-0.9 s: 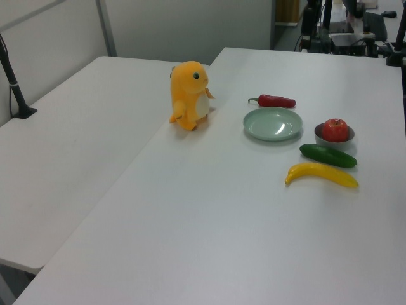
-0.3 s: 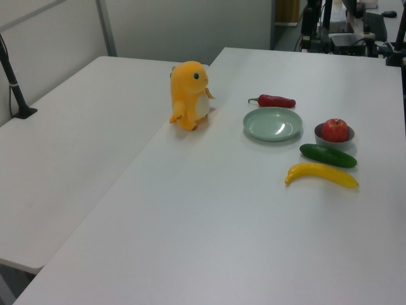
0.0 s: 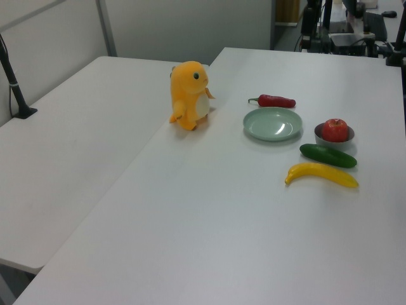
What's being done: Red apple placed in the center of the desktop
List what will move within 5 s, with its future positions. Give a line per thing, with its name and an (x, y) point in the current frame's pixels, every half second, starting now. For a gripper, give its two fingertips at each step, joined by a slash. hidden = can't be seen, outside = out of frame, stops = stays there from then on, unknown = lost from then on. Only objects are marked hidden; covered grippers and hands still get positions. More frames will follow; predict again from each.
red apple: (335, 131) (335, 131) (335, 131) (335, 131) (335, 131) (335, 131) (335, 131) (335, 131) (334, 132) (333, 128) (332, 104)
gripper: (311, 38)/(306, 49) (314, 43)/(309, 55) (331, 58)/(334, 69) (340, 72)/(352, 80) (339, 94)/(354, 103) (328, 111)/(342, 125) (329, 118)/(344, 134) (329, 118)/(345, 134) (332, 122)/(345, 135) (332, 121)/(343, 133) (334, 99)/(344, 110)

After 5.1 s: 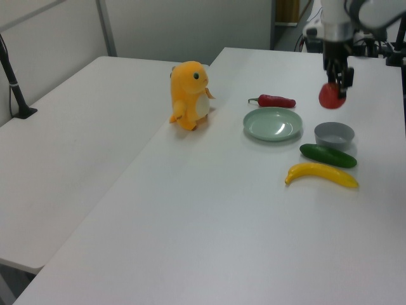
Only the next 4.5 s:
red apple: (332, 95) (314, 66) (276, 91) (245, 123) (243, 143) stops
gripper: (333, 88)/(342, 99) (316, 59)/(324, 67) (275, 83)/(273, 92) (251, 118)/(246, 129) (251, 137)/(247, 149) (251, 138)/(248, 150) (251, 131)/(246, 147) (265, 85)/(258, 100) (303, 38)/(292, 49) (328, 34)/(316, 44)

